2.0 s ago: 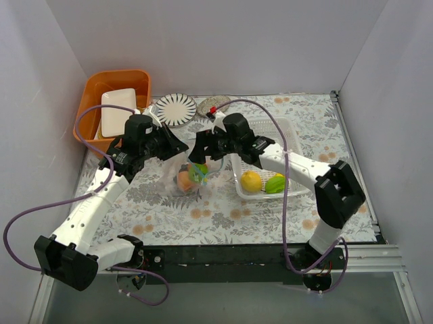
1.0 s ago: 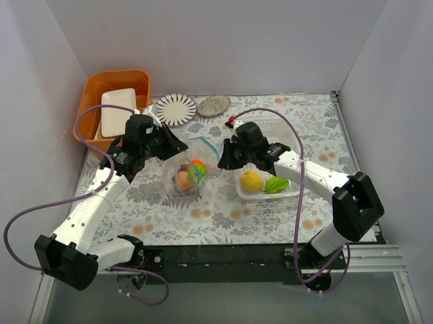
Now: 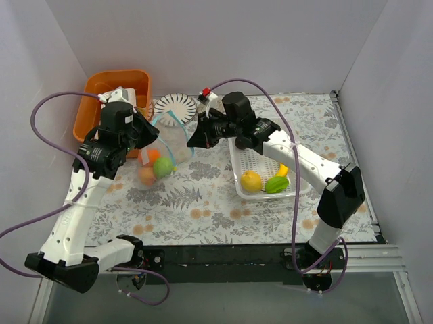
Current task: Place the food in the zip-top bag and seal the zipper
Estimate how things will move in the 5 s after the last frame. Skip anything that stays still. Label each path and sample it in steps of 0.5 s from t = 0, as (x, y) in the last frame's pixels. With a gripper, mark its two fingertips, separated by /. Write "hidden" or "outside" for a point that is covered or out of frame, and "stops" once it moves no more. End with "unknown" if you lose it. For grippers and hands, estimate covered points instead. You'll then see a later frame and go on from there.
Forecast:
clear zip-top bag with blue zipper: (162, 151) (181, 173) (184, 173) (184, 173) (184, 173) (185, 173) (185, 173) (185, 173) (188, 170) (192, 166) (193, 166)
peach: (147, 176) (166, 194) (167, 194) (167, 194) (168, 194) (168, 194) (168, 194) (168, 194) (171, 192) (175, 189) (176, 189)
round green fruit: (162, 167) (184, 186) (185, 186) (185, 186) (185, 186) (185, 186) (185, 186) (185, 186) (188, 184) (191, 181) (192, 181)
orange: (152, 157) (185, 171) (185, 171) (185, 171) (185, 171) (185, 171) (185, 171) (184, 171) (188, 169) (193, 165) (194, 165)
yellow pear: (251, 181) (251, 181) (251, 181) (252, 181) (254, 180) (250, 165) (228, 153) (204, 157) (199, 160) (201, 163) (202, 164)
robot's left gripper: (157, 130)/(158, 130) (177, 158)/(178, 158) (183, 154)/(184, 154) (183, 154)/(184, 154) (184, 155)/(185, 154) (185, 155)/(186, 154) (185, 155)/(186, 155) (185, 155)/(186, 155) (182, 146)/(183, 145) stops
robot's right gripper: (187, 144)/(187, 144) (206, 169)/(216, 166) (237, 163)/(258, 159) (243, 184)/(262, 179) (246, 183)/(261, 179) (245, 167)/(260, 163) (221, 150)/(232, 148) (196, 158)/(205, 156) (188, 157)/(201, 151) (225, 140)/(245, 136) (267, 179)/(289, 175)

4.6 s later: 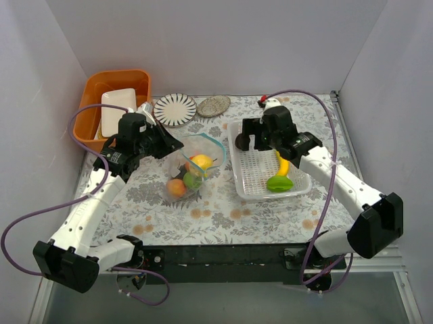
green starfruit: (279, 184) (278, 184) (275, 183) (268, 176) (261, 171) (255, 167) (245, 161) (245, 161) (247, 159) (239, 147) (212, 137)
robot's right gripper: (240, 143)/(262, 140) (268, 182)/(289, 176) (268, 190)/(283, 185) (257, 177)/(274, 171) (251, 173)/(267, 167) (249, 173)/(263, 168) (248, 170)/(261, 166) (240, 159)/(256, 155) (241, 164)/(252, 162) (237, 148)/(248, 146) (204, 150)/(214, 145)

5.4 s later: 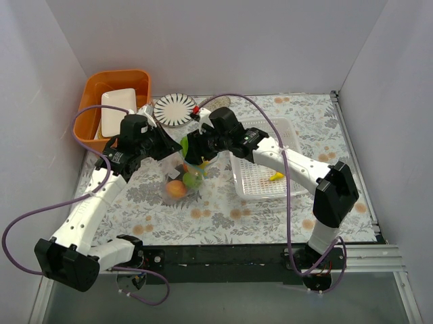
peach: (175, 190) (173, 190) (161, 182) (162, 182) stops
round green fruit: (192, 180) (190, 181) (179, 184) (180, 184) stops
yellow pear: (199, 164) (199, 165) (193, 173) (195, 171) (197, 172) stops
green starfruit: (187, 146) (186, 147) (170, 168) stops
yellow banana: (281, 166) (281, 166) (281, 166) (281, 166) (281, 166) (278, 163) (270, 154) (262, 143) (235, 147) (218, 155) (207, 157)
robot's right gripper: (185, 161)/(194, 155) (185, 162)/(194, 154) (177, 167)/(190, 155) (231, 139)/(252, 133) (266, 170)/(284, 169) (270, 171)/(287, 174) (274, 168)/(281, 169) (269, 157)/(275, 157) (243, 156)/(248, 154) (226, 166)/(231, 164) (216, 170)/(222, 167)

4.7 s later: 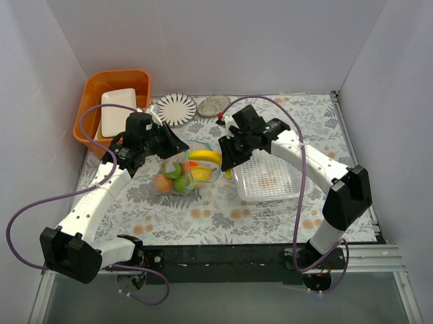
clear zip-top bag with blue zipper: (187, 169) (187, 169) (186, 169) (185, 169) (192, 167) (204, 164) (203, 165) (199, 163) (203, 159) (194, 156) (176, 163)
peach: (164, 183) (165, 182) (162, 179) (162, 178) (174, 181) (193, 187) (196, 188) (195, 187) (198, 185) (186, 183) (154, 183)
round green fruit: (183, 184) (184, 184) (181, 181) (181, 180) (192, 179) (208, 176) (209, 173) (207, 171) (211, 171) (200, 171) (173, 177)
yellow pear: (200, 174) (200, 174) (197, 173) (196, 174) (203, 171) (213, 164) (212, 159) (209, 157) (213, 157) (202, 157) (182, 166)
green starfruit: (172, 170) (172, 170) (171, 167) (171, 168) (181, 171) (196, 173) (192, 174) (189, 174) (194, 173) (185, 171) (157, 170)
yellow banana: (212, 158) (203, 156) (196, 154) (195, 158) (200, 158) (208, 151) (203, 148) (200, 148) (203, 147) (193, 146) (179, 153)
robot's left gripper: (188, 147)/(188, 146) (189, 148)/(190, 147) (190, 149)/(190, 149) (191, 150)/(192, 150) (190, 147)/(191, 147) (188, 140)/(189, 139) (189, 142)/(189, 142) (187, 143)/(188, 142) (185, 142)/(185, 142) (173, 137)/(174, 136) (175, 141)/(176, 141)
robot's right gripper: (222, 169)/(228, 166) (212, 165)/(217, 162) (203, 165)/(209, 162) (194, 158)/(202, 155) (195, 156)/(207, 151) (241, 144)/(256, 142) (235, 144)/(253, 143) (229, 138)/(246, 138) (239, 132)/(255, 131) (245, 128)/(260, 128) (242, 142)/(258, 144)

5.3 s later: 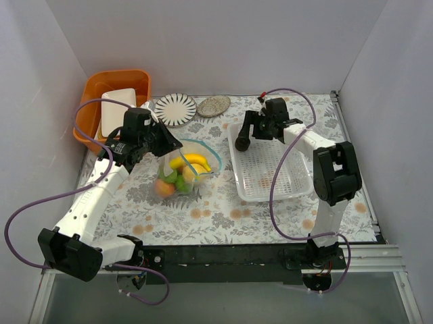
dark purple round fruit: (242, 143) (246, 142) (247, 142) (250, 143) (248, 149) (217, 157) (195, 159) (185, 160) stops
robot's right gripper: (240, 135)/(255, 137) (239, 144)/(253, 145) (239, 143)/(255, 144) (241, 141)/(254, 141) (245, 144)/(258, 144) (208, 156)/(220, 152) (183, 159)/(194, 155) (177, 163)/(190, 155) (202, 146)/(217, 140) (213, 165)/(223, 163) (214, 166)/(214, 166)

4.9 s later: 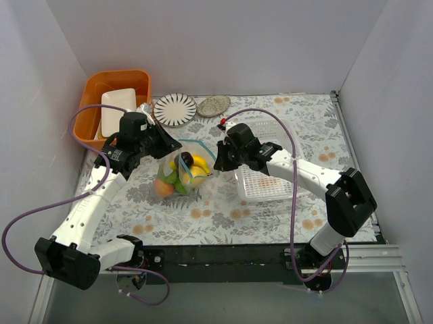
clear zip-top bag with blue zipper: (185, 168) (188, 168) (189, 168) (192, 165) (195, 162) (196, 161) (196, 161) (197, 161) (196, 165) (198, 167) (199, 167)
peach: (164, 187) (170, 186) (172, 186) (176, 185) (179, 184) hidden hidden hidden hidden hidden hidden
round green fruit: (183, 185) (189, 184) (191, 184) (194, 182) (196, 181) (196, 181) hidden hidden hidden hidden hidden
yellow pear: (194, 176) (196, 176) (196, 175) (200, 172) (204, 170) stops
green starfruit: (167, 173) (173, 172) (175, 171) (178, 170) hidden (180, 165) (179, 165) (180, 165) (181, 169) stops
yellow banana: (192, 161) (196, 155) (198, 153) (200, 151) (201, 151) (201, 151) (201, 151) (201, 152) (201, 154) stops
dark purple round fruit: (183, 161) (185, 161) hidden hidden (189, 156) (189, 156) (189, 156) (190, 156) (193, 158) stops
robot's left gripper: (180, 145)/(181, 144) (191, 151)/(192, 151) (205, 161)/(206, 160) (200, 163)/(207, 160) (189, 178)/(198, 174) (195, 189)/(201, 181) (200, 186)/(203, 180) (202, 183)/(203, 181) (202, 188)/(202, 187) stops
robot's right gripper: (214, 167)/(214, 167) (211, 161)/(211, 161) (211, 157)/(211, 157) (215, 154)/(215, 154) (218, 154)/(218, 154) (218, 155)/(218, 155) (217, 155)/(217, 155) (217, 156)/(217, 156) (213, 154)/(223, 154) (211, 158)/(224, 158) (218, 146)/(231, 149)

